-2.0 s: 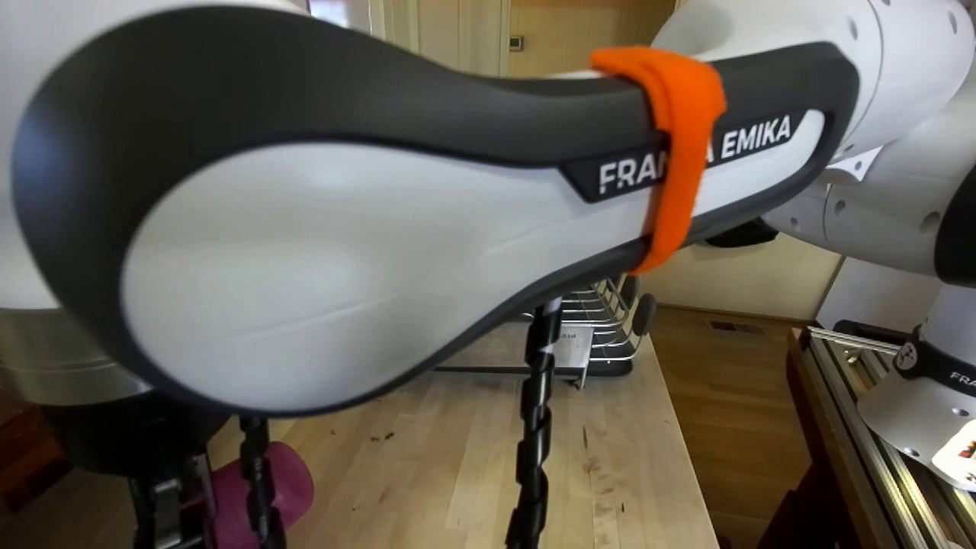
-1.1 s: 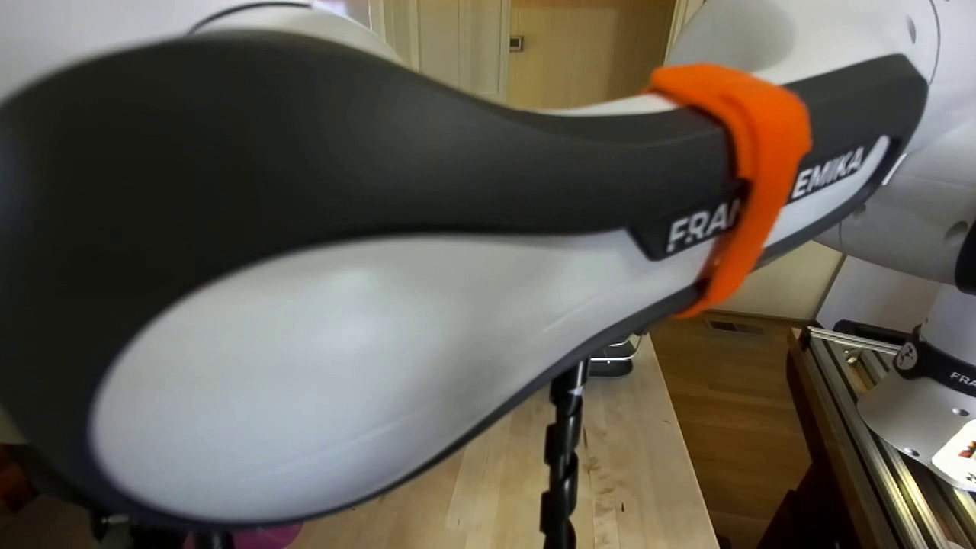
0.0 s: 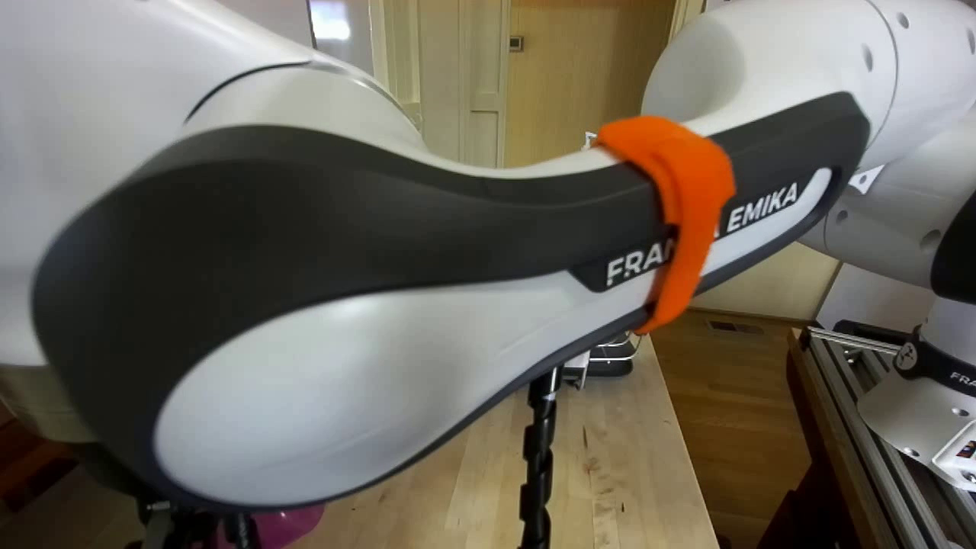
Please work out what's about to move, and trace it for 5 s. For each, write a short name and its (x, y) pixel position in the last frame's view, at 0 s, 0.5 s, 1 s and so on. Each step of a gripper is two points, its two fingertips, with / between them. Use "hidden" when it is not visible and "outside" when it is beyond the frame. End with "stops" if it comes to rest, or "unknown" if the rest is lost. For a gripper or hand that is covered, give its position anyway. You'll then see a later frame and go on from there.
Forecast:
purple plastic cup: (264, 505) (264, 492) (267, 481) (274, 470) (282, 459) (288, 445) (293, 430) (297, 414) (299, 412) (296, 415) (293, 421)
gripper: (231, 477)/outside (209, 449)/(187, 536) (252, 434)/(217, 509) (271, 419)/(236, 486) (283, 403)/(243, 487) (288, 388)/(243, 470) (296, 340)/(264, 423) (310, 322)/(292, 402) (324, 332)/(320, 397) (294, 365)/(281, 435) (288, 373)/(262, 446)

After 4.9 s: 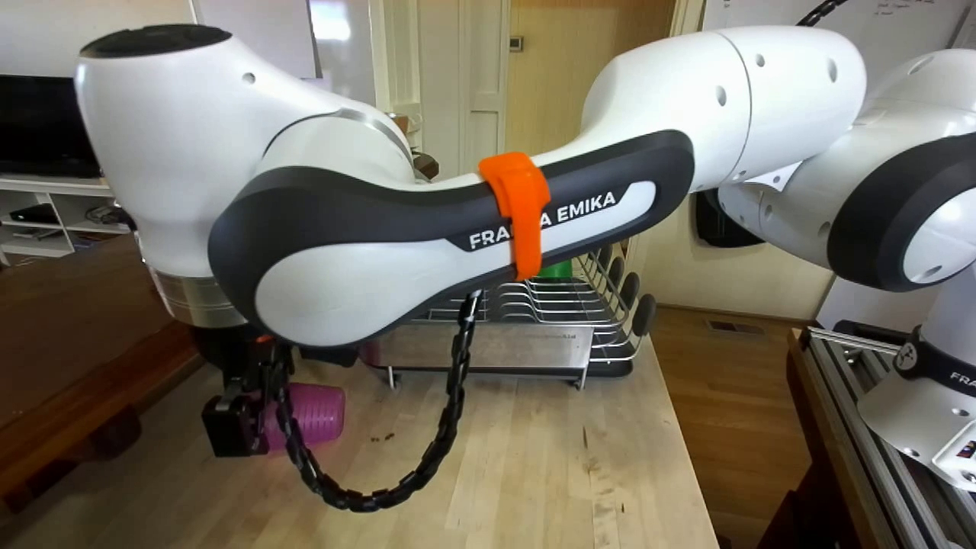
purple plastic cup: (294, 419) (291, 425) (290, 425) (263, 409) (236, 392) (184, 364) (154, 315) (94, 258) (50, 267) (78, 323) (75, 320)
gripper: (284, 372)/(260, 444) (290, 380)/(263, 453) (285, 390)/(267, 449) (268, 384)/(242, 441) (237, 358)/(188, 412) (196, 335)/(119, 379) (168, 290)/(82, 327) (112, 230)/(20, 262) (59, 233)/outside (78, 289)/(1, 344) (80, 290)/(7, 355)

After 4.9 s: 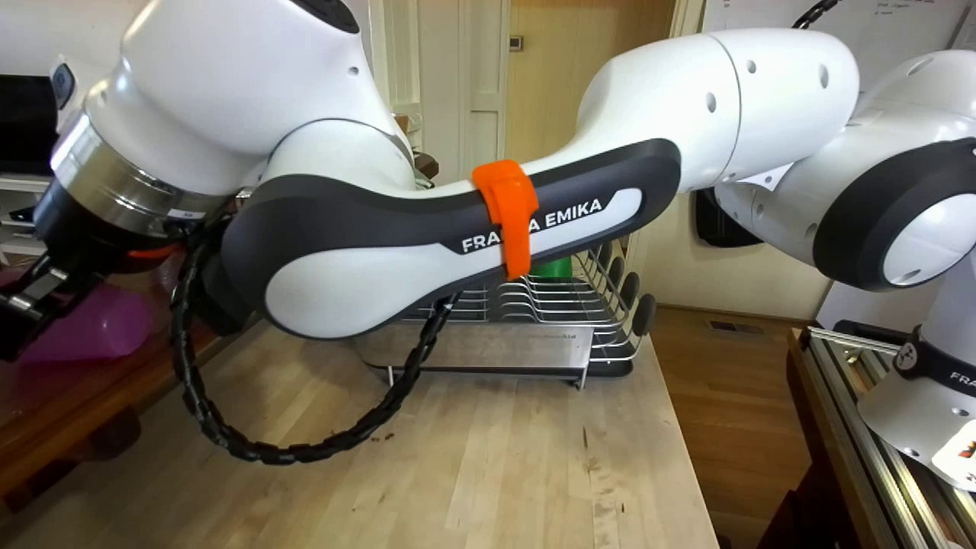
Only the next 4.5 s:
purple plastic cup: (76, 320) (71, 319) (70, 316) (69, 316) (64, 320) (79, 362) (148, 463) (185, 517) hidden hidden
gripper: (75, 289)/(4, 349) (96, 292)/(31, 368) (95, 273)/(39, 349) (39, 187)/outside (74, 143)/outside (115, 138)/(13, 174) (110, 210)/(20, 264) (154, 350)/(110, 427) (166, 360)/(153, 388) (143, 237)/(118, 260)

